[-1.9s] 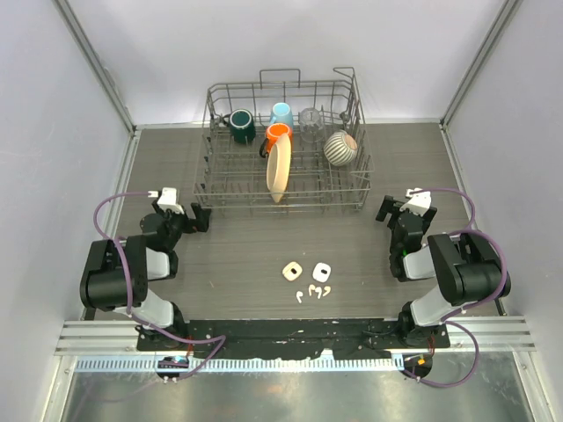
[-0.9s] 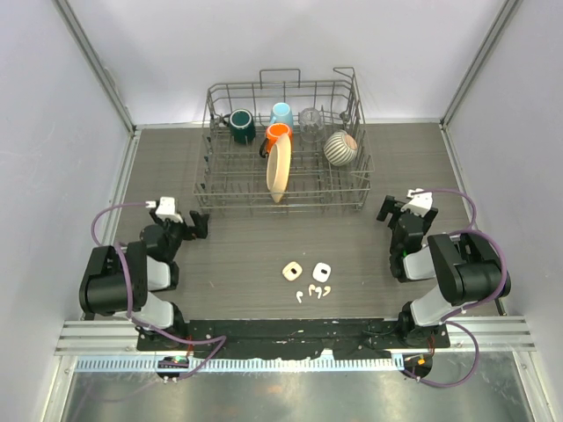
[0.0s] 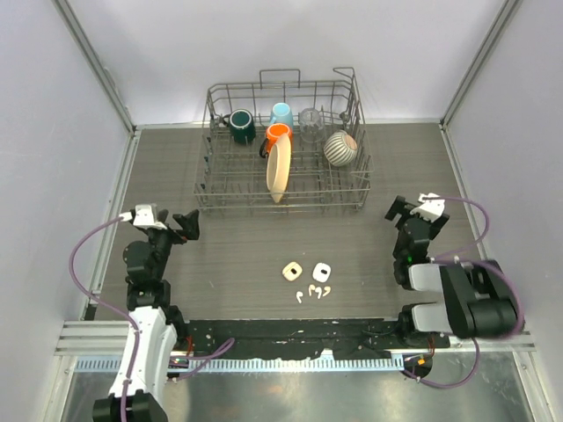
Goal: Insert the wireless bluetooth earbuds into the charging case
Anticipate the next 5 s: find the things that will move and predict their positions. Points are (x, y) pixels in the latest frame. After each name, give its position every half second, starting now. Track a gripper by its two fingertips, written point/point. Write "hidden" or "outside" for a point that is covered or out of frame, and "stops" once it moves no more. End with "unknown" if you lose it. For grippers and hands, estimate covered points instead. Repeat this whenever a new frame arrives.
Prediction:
robot's left gripper: (166, 210)/(195, 209) (167, 204)/(193, 200) (170, 212)/(191, 200) (171, 229)/(191, 217) (173, 235)/(193, 221) stops
robot's right gripper: (402, 201)/(431, 213) (413, 170)/(441, 188) (369, 199)/(396, 209) (344, 220)/(359, 231) (320, 251)/(346, 258) (318, 255)/(343, 263) (314, 256)/(338, 264) (313, 263)/(336, 271) (314, 265)/(333, 271) stops

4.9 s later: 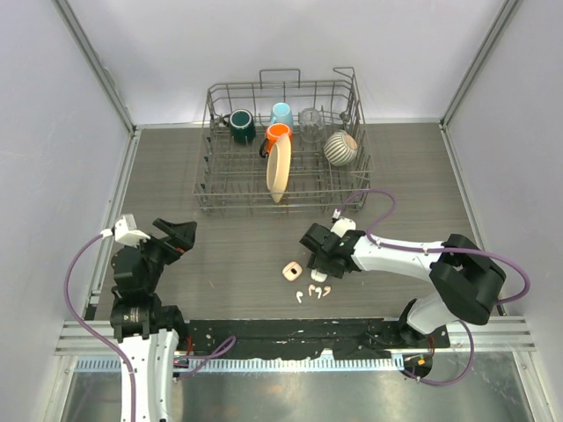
white charging case: (319, 273) (311, 257) (302, 233) (297, 219) (300, 202) (302, 193) (295, 190) (294, 188) (293, 188) (291, 189) (282, 191)
robot's left gripper: (173, 236)/(193, 222) (171, 237)/(190, 223) (183, 224)/(202, 224) (191, 217)/(206, 217) (218, 191)/(237, 189) (260, 194)/(282, 200) (278, 188)/(299, 194) (292, 187)/(300, 189) (291, 185)/(303, 188) (294, 185)/(299, 186) (273, 186)/(278, 189)
robot's right gripper: (315, 266)/(329, 271) (309, 250)/(322, 256) (301, 220)/(309, 230) (296, 206)/(301, 217) (301, 195)/(306, 207) (309, 179)/(312, 194) (296, 181)/(298, 195) (296, 179)/(297, 194) (295, 180)/(296, 195) (296, 173)/(299, 196) (302, 183)/(309, 203)

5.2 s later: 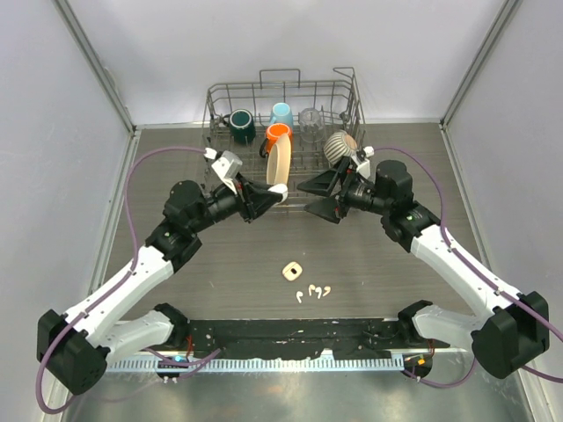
white charging case: (278, 193) (288, 199) (290, 198) (291, 195) stops
robot's left gripper: (278, 190)/(281, 194) (290, 198)/(293, 202) (290, 193)/(293, 197) (290, 190)/(293, 194) (291, 190)/(294, 194) (293, 190)/(296, 194) (291, 185)/(298, 195) (281, 195)/(290, 207) (288, 190)/(295, 204) (297, 191)/(302, 202) (298, 191)/(302, 199)
robot's right gripper: (299, 187)/(305, 206) (296, 187)/(299, 205) (292, 190)/(294, 211) (292, 188)/(291, 206) (292, 187)/(291, 201) stops

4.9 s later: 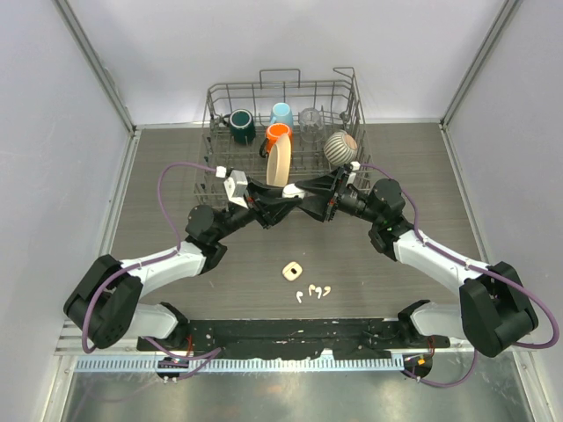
white charging case: (293, 193) (293, 193) (290, 205) (275, 224) (272, 225) (274, 222) (274, 220) (270, 219) (267, 216) stops
robot's left gripper: (298, 191)/(301, 199) (299, 192)/(302, 198) (299, 194)/(302, 200) (280, 222)/(283, 228) (276, 222)/(279, 229) (279, 220)/(282, 228) (278, 219)/(282, 226) (276, 221)/(279, 229) (269, 214)/(273, 222) (270, 212)/(274, 220) (273, 212)/(277, 220)
robot's right gripper: (295, 187)/(291, 201) (295, 188)/(291, 202) (294, 188)/(292, 206) (302, 203)/(310, 214) (289, 227)/(303, 227) (283, 225)/(297, 226) (278, 223)/(290, 226) (276, 209)/(283, 215) (282, 202)/(287, 210) (274, 214)/(278, 221) (270, 213)/(271, 218)

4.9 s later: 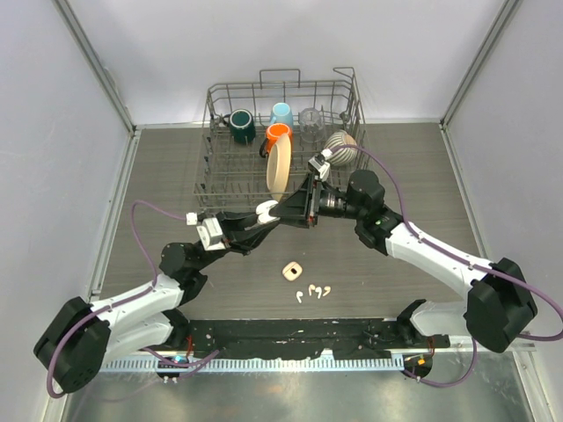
white charging case: (267, 212) (267, 212) (268, 212) (267, 213) (268, 212) (268, 211) (268, 211) (259, 212) (254, 216) (254, 224) (254, 227)
robot's left gripper: (273, 212)/(277, 220) (273, 211)/(277, 219) (274, 212)/(278, 220) (273, 211)/(277, 219) (273, 211)/(277, 219) (273, 209)/(278, 220) (274, 211)/(277, 218) (266, 211)/(270, 218) (256, 215)/(261, 222) (258, 224)/(262, 231) (258, 227)/(262, 234)
robot's right gripper: (270, 213)/(272, 219) (270, 214)/(272, 218) (271, 214)/(274, 217) (271, 213)/(274, 216) (272, 213)/(273, 217) (272, 213)/(274, 217) (273, 212)/(274, 216) (286, 209)/(292, 214) (320, 251)/(335, 254) (335, 270)/(350, 274) (324, 276)/(336, 277)

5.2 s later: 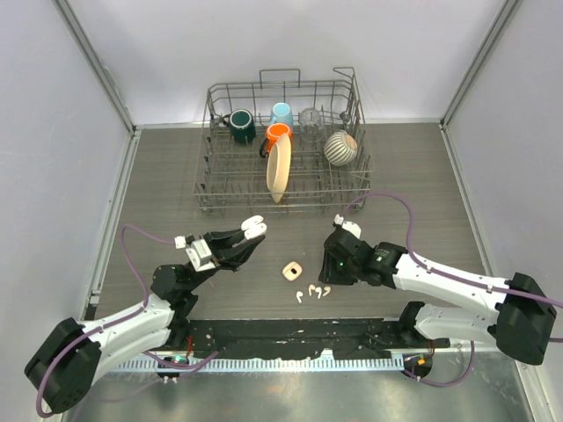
robot's right gripper: (321, 278)/(330, 279) (317, 284)/(324, 284) (317, 286)/(324, 286) (317, 288)/(324, 288) (316, 289)/(324, 289) (316, 290)/(324, 290) (315, 289)/(323, 289) (314, 288)/(323, 288) (315, 288)/(322, 288) (315, 276)/(321, 275) (295, 210)/(301, 208)

